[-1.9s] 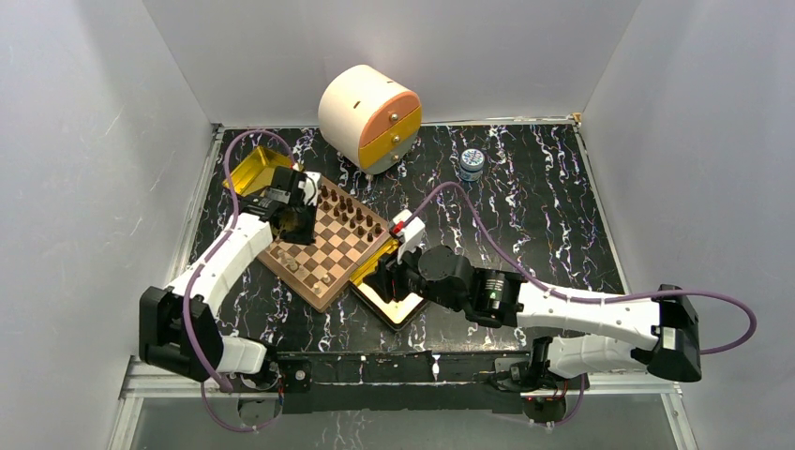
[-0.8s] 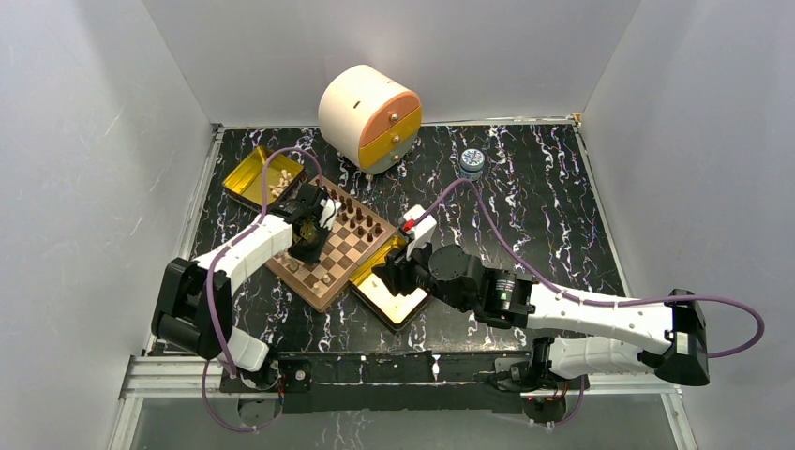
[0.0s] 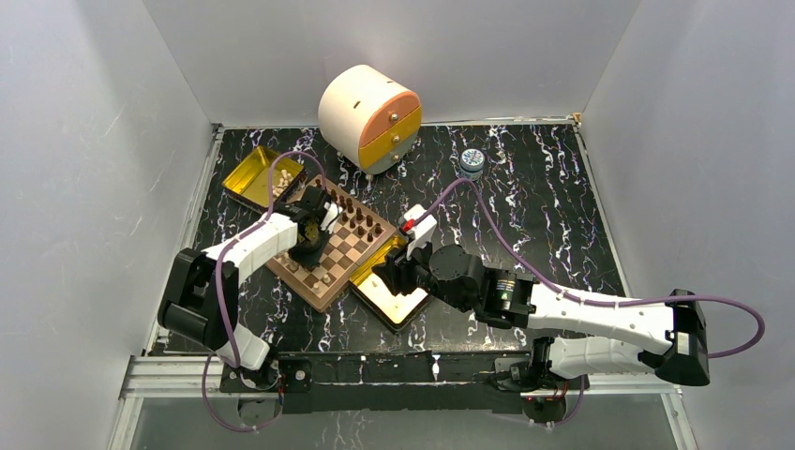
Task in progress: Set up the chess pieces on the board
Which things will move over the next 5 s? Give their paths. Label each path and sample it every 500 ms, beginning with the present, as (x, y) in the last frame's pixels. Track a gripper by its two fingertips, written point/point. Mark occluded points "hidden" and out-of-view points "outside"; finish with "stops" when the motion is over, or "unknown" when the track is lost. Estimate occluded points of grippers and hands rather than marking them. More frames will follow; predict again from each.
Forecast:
robot's left gripper: (308, 267)/(309, 267) (307, 267)/(308, 268) (305, 269)/(306, 269) (312, 252)/(313, 252) (304, 244)/(304, 245) (306, 254)/(307, 254) (290, 177)/(305, 179) (271, 178)/(276, 178) (264, 180)/(269, 178) (269, 186)/(274, 184) (270, 185)/(273, 184)
robot's right gripper: (373, 267)/(385, 256) (373, 267)/(385, 256) (373, 266)/(386, 256) (373, 266)/(386, 255) (375, 264)/(387, 254) (375, 264)/(387, 254) (374, 276)/(397, 259) (385, 276)/(414, 256) stops

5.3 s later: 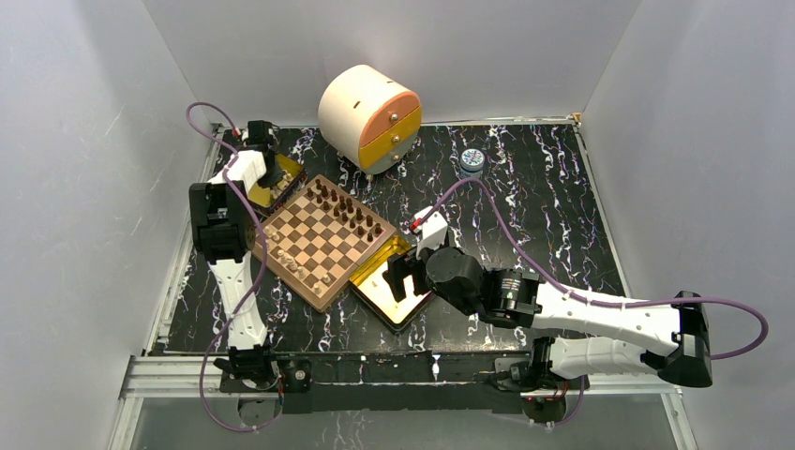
light wooden chess piece: (284, 178) (278, 177) (278, 175) (297, 186) (326, 203) (338, 213) (343, 217) (343, 213) (345, 213) (349, 211) (358, 210)
robot's left gripper: (271, 185)/(273, 183) (265, 167)/(268, 166) (266, 160)/(269, 159) (290, 171)/(292, 170) (321, 194)/(322, 193) (338, 205)/(340, 204) (340, 200)/(342, 199) (343, 198)/(344, 198) (342, 197)/(343, 196) (344, 192)/(345, 191) (350, 194)/(351, 192)
robot's right gripper: (384, 273)/(415, 254) (381, 272)/(413, 255) (376, 270)/(410, 256) (367, 255)/(398, 242) (359, 229)/(375, 229) (358, 220)/(368, 222) (355, 209)/(364, 220) (346, 220)/(353, 232) (356, 228)/(365, 234) (363, 216)/(373, 212) (375, 222)/(384, 203)

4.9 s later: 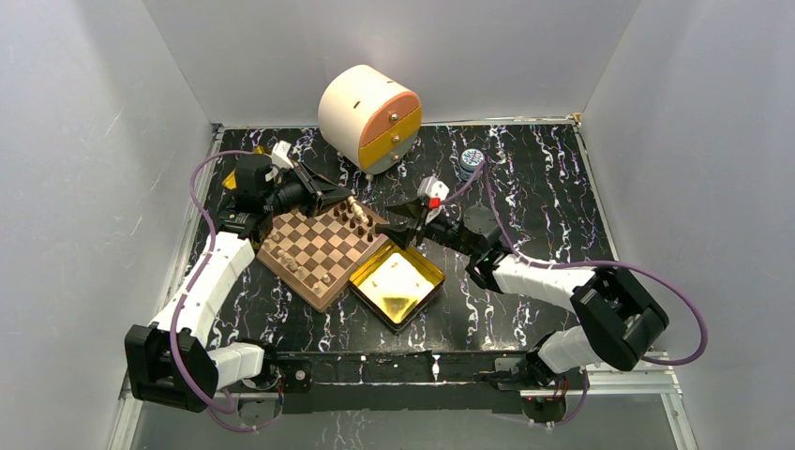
light wooden chess piece: (358, 210) (360, 206) (360, 206) (360, 208) (360, 208) (352, 202) hidden hidden hidden hidden (319, 225)
robot's left gripper: (350, 194)/(351, 192) (351, 190)/(352, 188) (351, 191)/(352, 189) (351, 193)/(352, 191) (350, 193)/(351, 191) (345, 187)/(346, 186) (307, 193)/(309, 192) (300, 201)/(302, 201) (289, 202)/(292, 202) (289, 206)/(292, 206) (304, 206)/(306, 206)
robot's right gripper: (376, 224)/(385, 206) (370, 225)/(378, 205) (364, 227)/(370, 212) (364, 222)/(370, 209) (365, 218)/(367, 214) (371, 228)/(373, 225) (357, 238)/(360, 237) (352, 249)/(355, 249) (343, 254)/(347, 254) (337, 256)/(349, 256) (338, 239)/(352, 235)

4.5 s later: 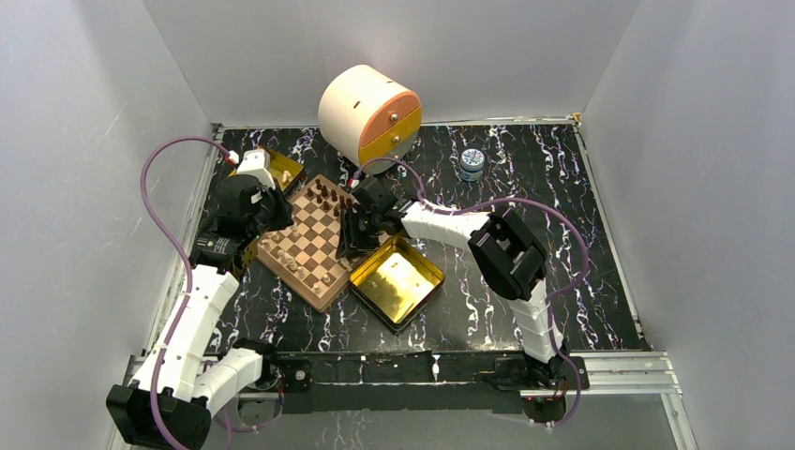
light wooden chess piece: hidden hidden (325, 222) (337, 217) (349, 211) (352, 205) (353, 203) (355, 204) (330, 194) (304, 185) (284, 188)
robot's left gripper: (288, 206)/(291, 205) (302, 207)/(304, 207) (322, 198)/(324, 198) (328, 198)/(329, 197) (338, 194)/(339, 192) (342, 192)/(343, 190) (344, 190)/(345, 189) (345, 191)/(346, 190) (337, 189)/(338, 187) (291, 171)/(293, 170) (263, 163)/(266, 162)
robot's right gripper: (337, 256)/(349, 256) (337, 240)/(351, 237) (336, 233)/(345, 227) (344, 240)/(352, 221) (353, 226)/(358, 211) (358, 218)/(361, 209) (359, 216)/(364, 206) (363, 214)/(365, 210) (364, 229)/(366, 225) (352, 229)/(354, 226) (337, 257)/(339, 255)

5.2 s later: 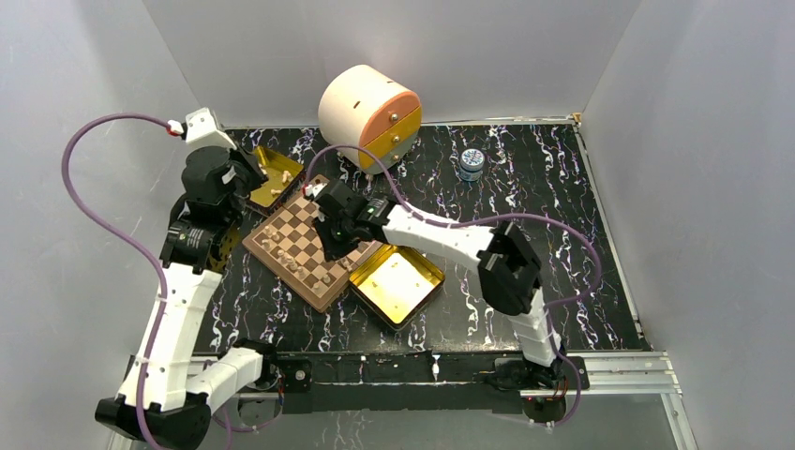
robot's right gripper: (328, 259)/(330, 257) (323, 268)/(326, 267) (321, 269)/(324, 268) (317, 273)/(325, 270) (315, 273)/(322, 270) (313, 271)/(324, 267) (323, 230)/(331, 227) (324, 247)/(325, 247) (319, 261)/(321, 260) stops

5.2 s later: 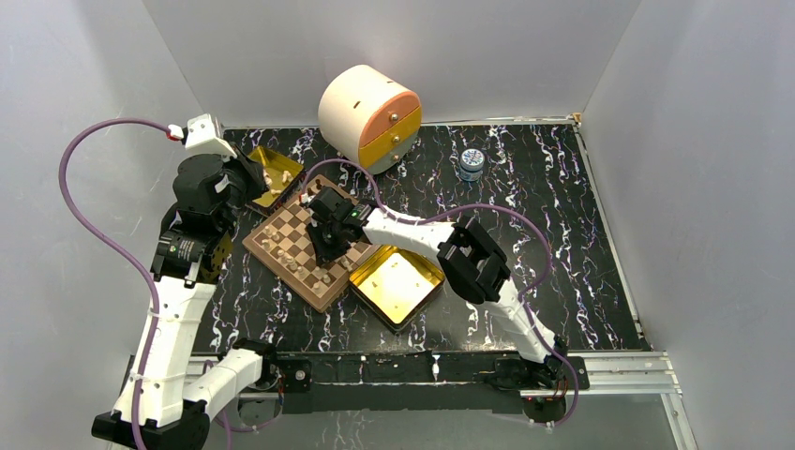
light wooden chess piece: (270, 181) (280, 181) (315, 178) (329, 171) (332, 168) (334, 166) (329, 166) (322, 168) hidden (292, 265) (292, 265)
robot's left gripper: (256, 163)/(259, 162) (266, 163)/(268, 162) (312, 162)/(314, 161) (319, 156)/(320, 154) (323, 153)/(323, 151) (323, 153)/(324, 152) (320, 155)/(321, 153) (303, 162)/(305, 161) (281, 219)/(283, 219) (281, 235)/(283, 235) (256, 244)/(258, 243)
robot's right gripper: (319, 266)/(321, 265) (318, 234)/(324, 231) (348, 180)/(358, 177) (355, 200)/(361, 183) (328, 191)/(335, 165) (320, 185)/(327, 164) (325, 177)/(326, 175) (342, 206)/(343, 205) (368, 229)/(368, 228) (375, 241)/(376, 240) (380, 245)/(381, 244)

